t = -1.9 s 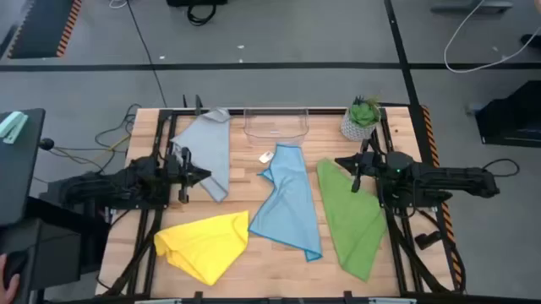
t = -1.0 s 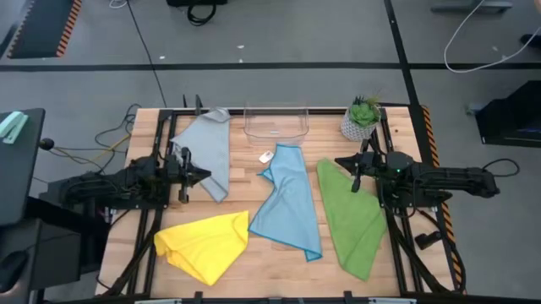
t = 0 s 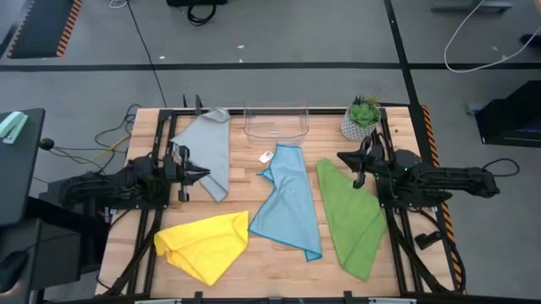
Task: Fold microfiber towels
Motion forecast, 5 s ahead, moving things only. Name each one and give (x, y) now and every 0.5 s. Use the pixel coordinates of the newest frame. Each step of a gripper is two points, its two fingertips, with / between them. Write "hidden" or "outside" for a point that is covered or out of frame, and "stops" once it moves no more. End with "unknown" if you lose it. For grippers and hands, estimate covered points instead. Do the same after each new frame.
robot's left gripper: (210, 171)/(210, 173) (209, 169)/(209, 169) (210, 170)/(210, 171) (211, 171)/(211, 172) (212, 173)/(212, 173) (211, 177)/(211, 178) (211, 179)/(211, 180) (213, 181)/(213, 182) (216, 187)/(216, 188) stops
robot's right gripper: (336, 154)/(336, 153) (331, 157)/(331, 157) (313, 153)/(313, 151) (308, 170)/(309, 163) (302, 185)/(302, 185) (303, 207)/(303, 201) (304, 210)/(303, 203) (297, 211)/(297, 210) (282, 233)/(282, 228) (282, 247)/(282, 238) (276, 248)/(276, 238)

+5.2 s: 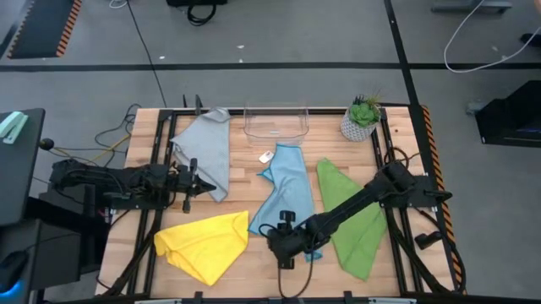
blue microfiber towel: (288, 205) (288, 205) (288, 204) (285, 200) (284, 195) (288, 199) (290, 202) (290, 203) (290, 203) (286, 205) (282, 208)
robot's left gripper: (216, 188)/(216, 189) (216, 188)/(216, 189) (216, 188)/(216, 189) (216, 188)/(216, 188) (216, 188)/(216, 189) (221, 187)/(221, 188) (238, 183)/(238, 189) (250, 175)/(250, 183) (257, 168)/(257, 180) (256, 172)/(256, 173) (241, 178)/(241, 178)
robot's right gripper: (273, 245)/(274, 235) (273, 244)/(273, 234) (274, 240)/(275, 234) (271, 224)/(271, 224) (288, 204)/(289, 203) (314, 208)/(314, 207) stops

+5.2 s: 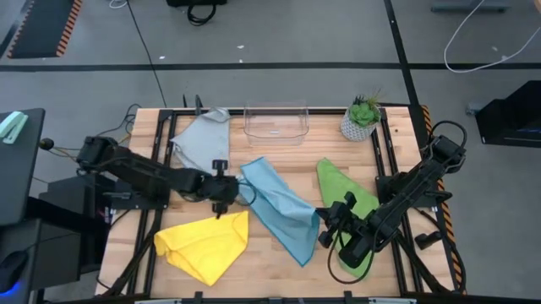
robot's left gripper: (232, 184)/(232, 185) (225, 203)/(225, 204) (223, 213)/(223, 214) (221, 220)/(221, 220) (219, 228)/(219, 229) stops
robot's right gripper: (316, 209)/(317, 208) (314, 192)/(315, 191) (316, 179)/(319, 177) (317, 177)/(325, 171) (316, 211)/(321, 200) (309, 207)/(315, 198) (305, 205)/(310, 198) (296, 207)/(296, 206) (289, 182)/(289, 182) (302, 163)/(302, 163) (304, 162)/(309, 159)

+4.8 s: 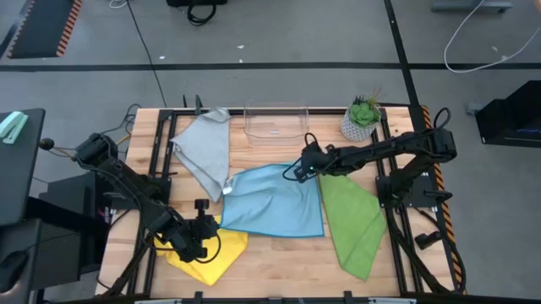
robot's left gripper: (220, 226)/(220, 227) (222, 228)/(222, 234) (225, 212)/(225, 214) (235, 192)/(235, 192) (235, 179)/(235, 179) (232, 166)/(232, 166) (236, 204)/(235, 208) (228, 223)/(225, 234) (226, 226)/(224, 235) (226, 230)/(222, 244) (224, 229)/(224, 229)
robot's right gripper: (305, 161)/(306, 160) (311, 168)/(318, 162) (316, 200)/(317, 199) (304, 212)/(304, 212) (302, 214)/(303, 214) (307, 224)/(307, 223) (312, 235)/(313, 230) (312, 240)/(313, 230) (311, 239)/(312, 229) (311, 242)/(312, 229) (316, 239)/(317, 227)

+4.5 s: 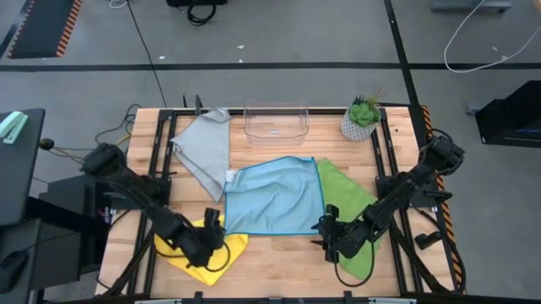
robot's left gripper: (226, 230)/(222, 244) (224, 229)/(224, 229) (224, 228)/(224, 228) (224, 228)/(224, 228) (219, 235)/(219, 235) (215, 247)/(215, 247) (222, 208)/(222, 208) (225, 187)/(225, 187) (223, 178)/(224, 186) (219, 187)/(220, 194) (230, 195)/(230, 195)
robot's right gripper: (311, 242)/(312, 229) (316, 239)/(317, 227) (324, 239)/(324, 230) (323, 232)/(323, 230) (327, 240)/(327, 239) (334, 246)/(334, 245) (328, 209)/(328, 208) (322, 191)/(322, 190) (315, 190)/(317, 183) (304, 196)/(305, 192) (313, 198)/(314, 198)

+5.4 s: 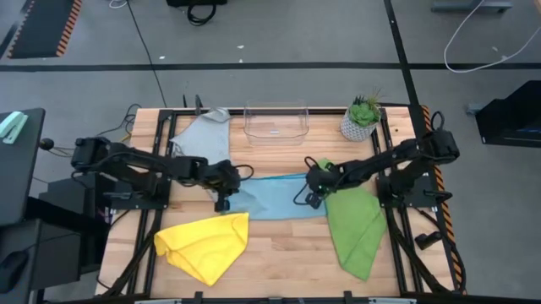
blue microfiber towel: (275, 198) (278, 183) (277, 183) (277, 181) (278, 180) (278, 178) (278, 178) (285, 189) stops
robot's left gripper: (238, 192)/(238, 192) (239, 189)/(239, 190) (238, 193)/(238, 194) (239, 208)/(239, 209) (238, 216)/(238, 217) (231, 226)/(231, 227) (224, 232)/(224, 232) (233, 226)/(233, 226) (240, 215)/(240, 215) (238, 213)/(238, 213) (232, 229)/(232, 229)
robot's right gripper: (312, 187)/(312, 187) (309, 160)/(309, 160) (297, 181)/(298, 180) (302, 178)/(303, 177) (296, 168)/(296, 167) (269, 199)/(269, 198) (255, 213)/(255, 213) (282, 234)/(282, 234) (303, 173)/(303, 173) (305, 163)/(306, 163) (298, 167)/(298, 167)

